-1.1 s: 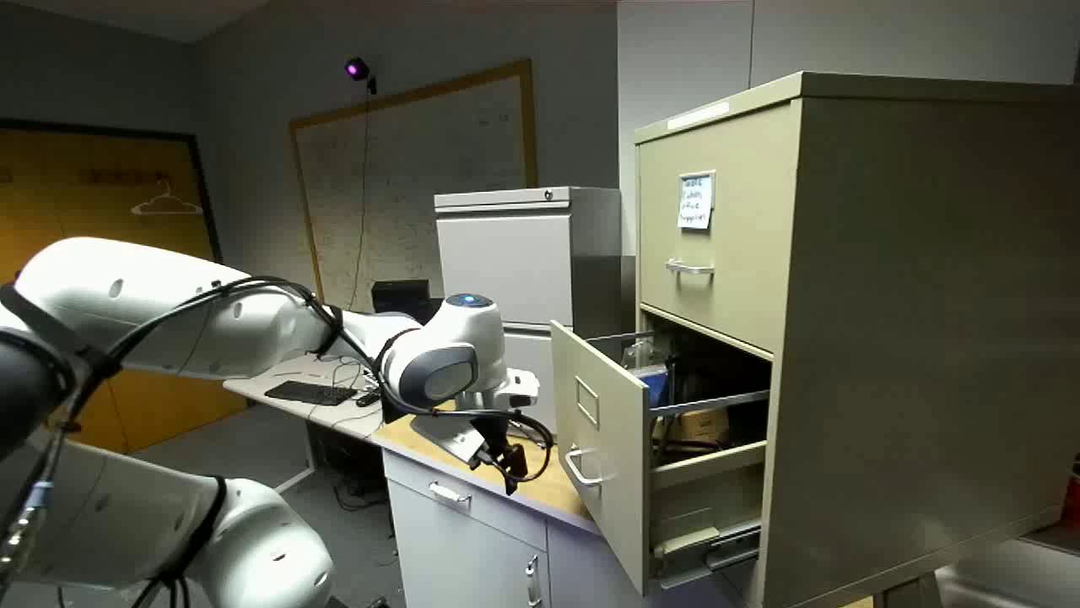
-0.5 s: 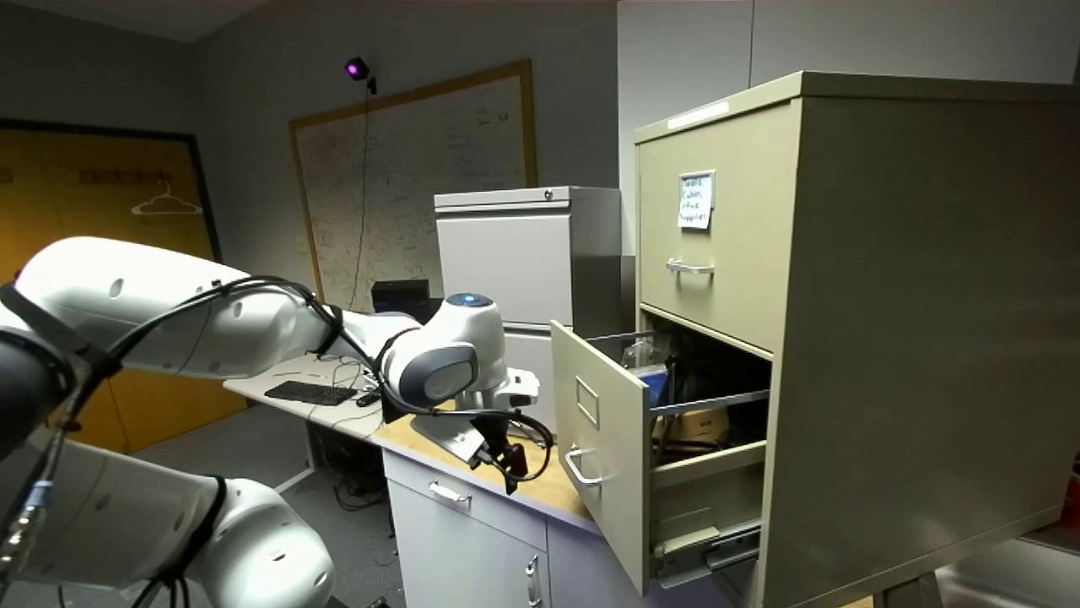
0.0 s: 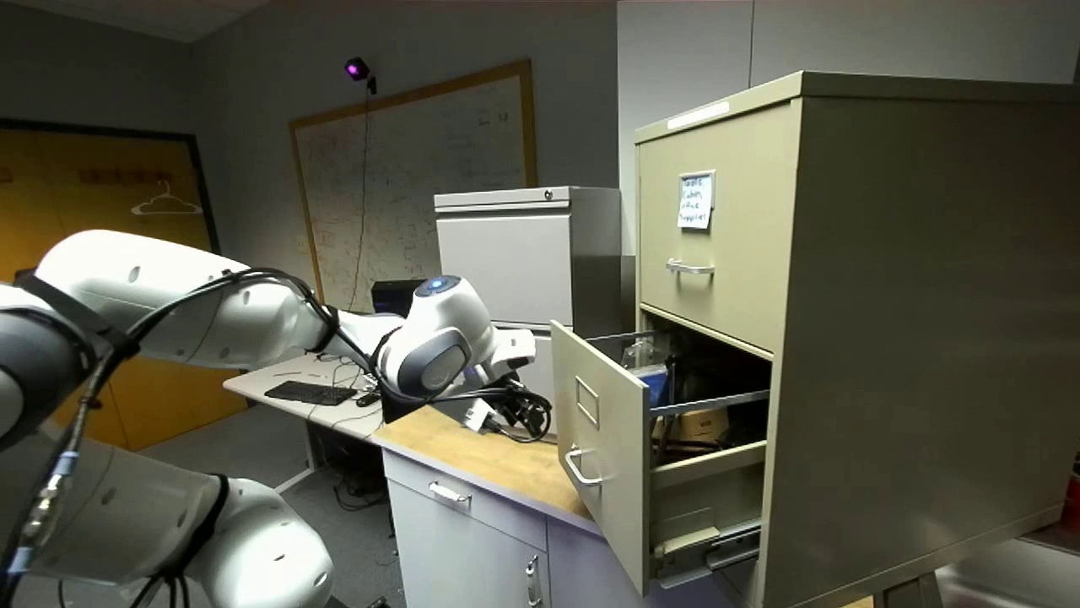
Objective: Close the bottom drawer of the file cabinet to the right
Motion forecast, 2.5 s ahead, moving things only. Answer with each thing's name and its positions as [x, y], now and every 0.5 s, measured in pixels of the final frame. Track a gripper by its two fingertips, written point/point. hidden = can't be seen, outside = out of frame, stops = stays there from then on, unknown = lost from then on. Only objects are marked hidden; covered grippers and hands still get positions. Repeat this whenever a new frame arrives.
beige metal file drawer: [648, 448] [650, 447] [661, 445] [676, 441] [689, 435] [702, 429]
gripper: [538, 437]/[515, 425] [563, 403]/[559, 401] [584, 398]/[582, 397] [609, 393]/[608, 392] [630, 388]/[629, 387] [641, 385]/[640, 384]

